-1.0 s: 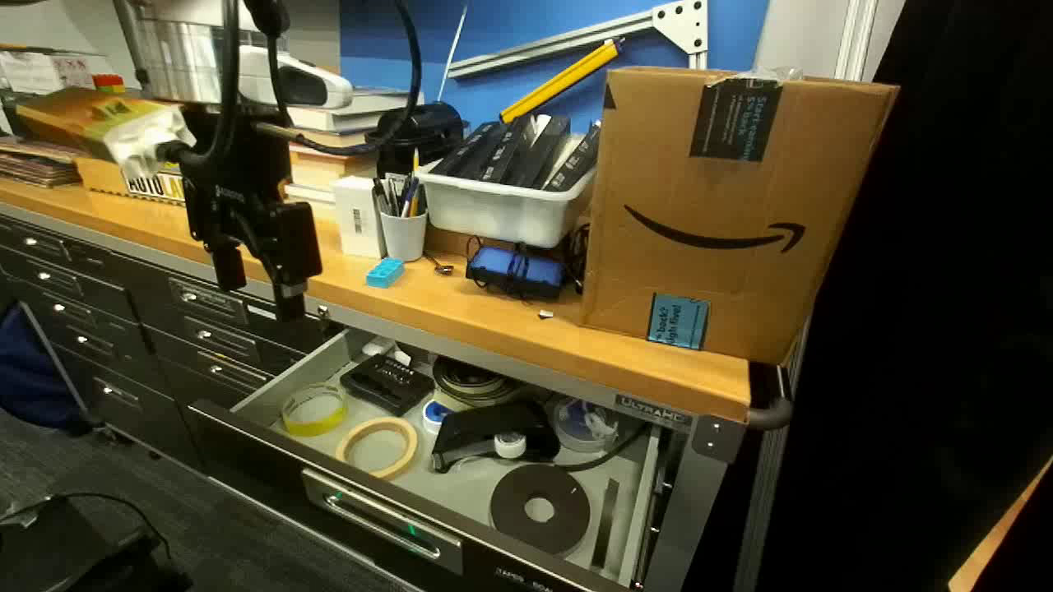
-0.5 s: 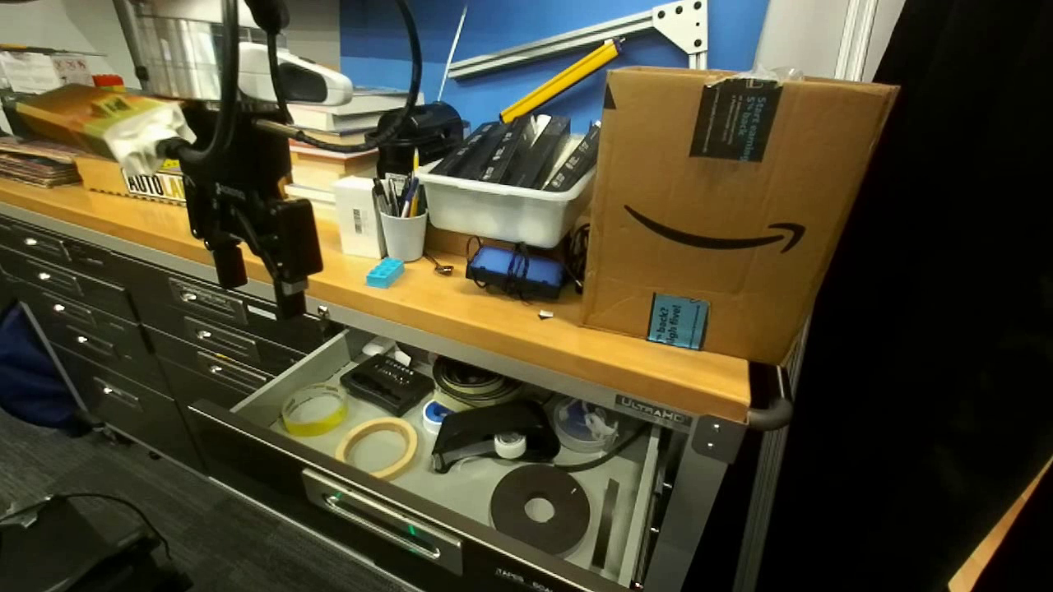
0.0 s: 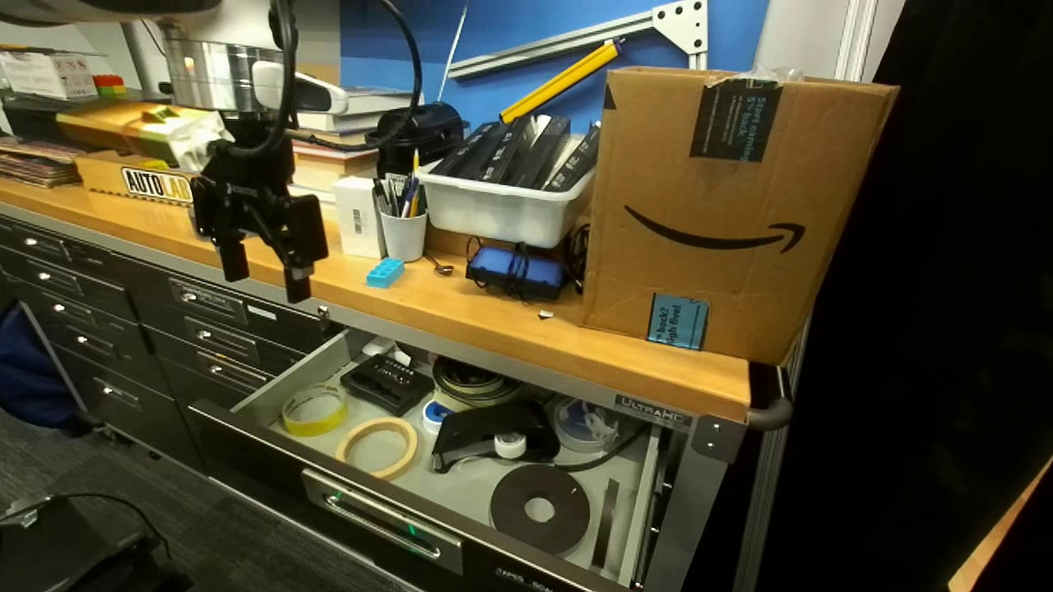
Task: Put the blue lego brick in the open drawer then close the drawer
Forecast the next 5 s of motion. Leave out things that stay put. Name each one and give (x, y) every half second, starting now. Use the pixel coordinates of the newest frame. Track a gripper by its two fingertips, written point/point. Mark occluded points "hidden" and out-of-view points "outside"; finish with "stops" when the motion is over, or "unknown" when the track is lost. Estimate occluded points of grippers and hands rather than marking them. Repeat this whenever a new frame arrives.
blue lego brick: (385, 273) (385, 273) (385, 273) (382, 280) (367, 314) (341, 413) hidden hidden hidden hidden hidden
black drawer with metal handle: (448, 464) (448, 464) (448, 464) (448, 464) (448, 464) (448, 464) (448, 464) (448, 464) (474, 438) (490, 417) (497, 399)
gripper: (299, 300)/(242, 282) (362, 267)/(315, 254) (400, 278)/(356, 264) (403, 285)/(381, 277) (383, 316)/(366, 309) (340, 413)/(325, 398) (331, 474)/(291, 433) (323, 540)/(281, 490) (359, 498)/(338, 446) (411, 433)/(398, 389) (435, 400)/(425, 356)

